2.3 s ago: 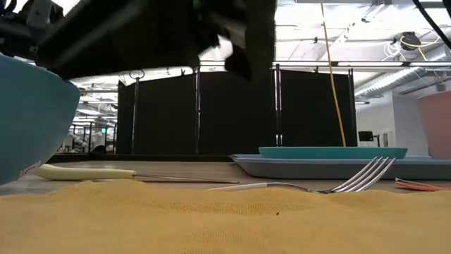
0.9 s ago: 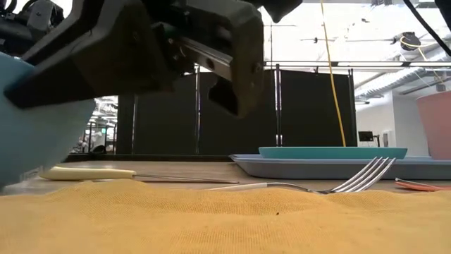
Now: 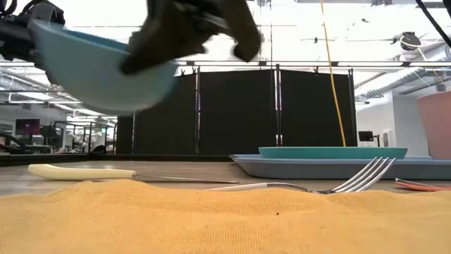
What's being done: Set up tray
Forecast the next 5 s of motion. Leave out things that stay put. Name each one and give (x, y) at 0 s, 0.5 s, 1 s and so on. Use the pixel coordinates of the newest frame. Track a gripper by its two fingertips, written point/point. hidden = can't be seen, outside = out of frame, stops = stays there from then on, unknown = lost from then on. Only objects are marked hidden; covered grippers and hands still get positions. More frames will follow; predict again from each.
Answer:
blue bowl: (106, 69) (184, 76) (233, 91) (283, 107) (301, 126) (320, 135) (322, 135) stops
robot's right gripper: (126, 65)/(126, 65) (190, 63)/(190, 63) (246, 72)/(246, 72) (272, 95)/(272, 95) (293, 120)/(293, 120) (305, 124)/(305, 124) (311, 126)/(311, 126) (313, 132)/(314, 132) (308, 128)/(309, 129) (304, 113)/(305, 116) (278, 58)/(279, 65)

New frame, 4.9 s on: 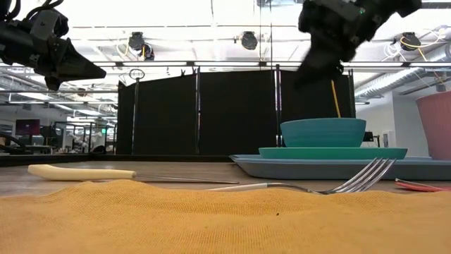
robot's right gripper: (292, 78)/(292, 83) outside/(261, 8) (264, 4)/(263, 14) (261, 18)/(260, 27) (261, 23)/(260, 32) (268, 30)/(266, 37) (271, 31)/(268, 36) (268, 38)/(265, 41) (317, 24)/(312, 35) (379, 75)/(368, 88) (394, 81)/(381, 94)

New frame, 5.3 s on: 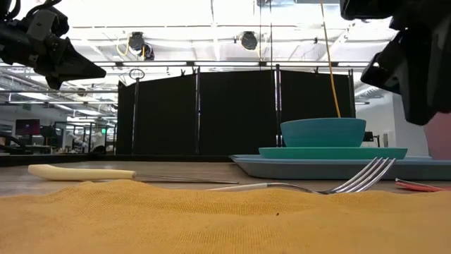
yellow cloth napkin: (229, 221) (229, 221) (229, 221) (229, 221) (229, 221) (227, 221) (225, 220) (250, 210) (289, 176) (289, 154) (259, 139)
robot's right gripper: (437, 98)/(418, 111) outside outside outside outside outside outside outside (403, 86)/(403, 86) (351, 82)/(351, 82) (304, 81)/(304, 81)

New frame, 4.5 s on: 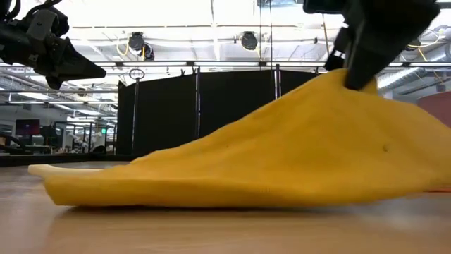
yellow cloth napkin: (289, 154) (259, 139) (229, 143) (228, 136) (227, 129) (229, 125) (245, 131) (261, 136) (279, 141) (298, 148) (302, 152)
robot's right gripper: (351, 82)/(351, 82) (304, 81)/(304, 81) (271, 92)/(271, 92) (255, 99)/(255, 99) (246, 103)/(246, 103) (248, 97)/(248, 97) (262, 107)/(262, 107) (278, 114)/(278, 114) (297, 121)/(297, 121) (315, 125)/(315, 125) (322, 125)/(322, 125)

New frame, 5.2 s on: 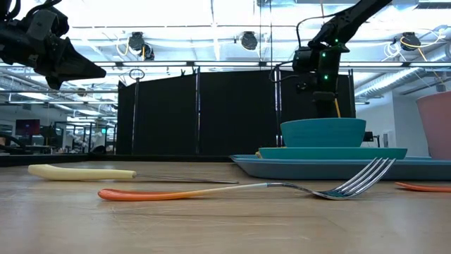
robot's right gripper: (320, 125)/(320, 125) (297, 121)/(298, 121) (263, 129)/(263, 130) (267, 147)/(268, 147) (268, 151)/(268, 151) (272, 162)/(272, 162) (272, 164)/(272, 164) (265, 163)/(265, 163) (264, 145)/(264, 145) (287, 145)/(287, 145) (307, 147)/(307, 147)

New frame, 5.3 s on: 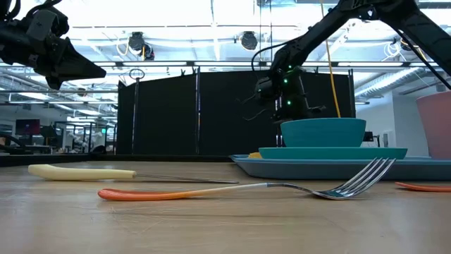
robot's right gripper: (313, 147)/(313, 147) (323, 154)/(323, 154) (326, 161)/(326, 161) (337, 158)/(337, 158) (334, 151)/(334, 151) (311, 147)/(311, 147) (317, 158)/(317, 158) (326, 164)/(326, 164) (328, 164)/(328, 164) (324, 157)/(324, 157) (307, 136)/(309, 136)

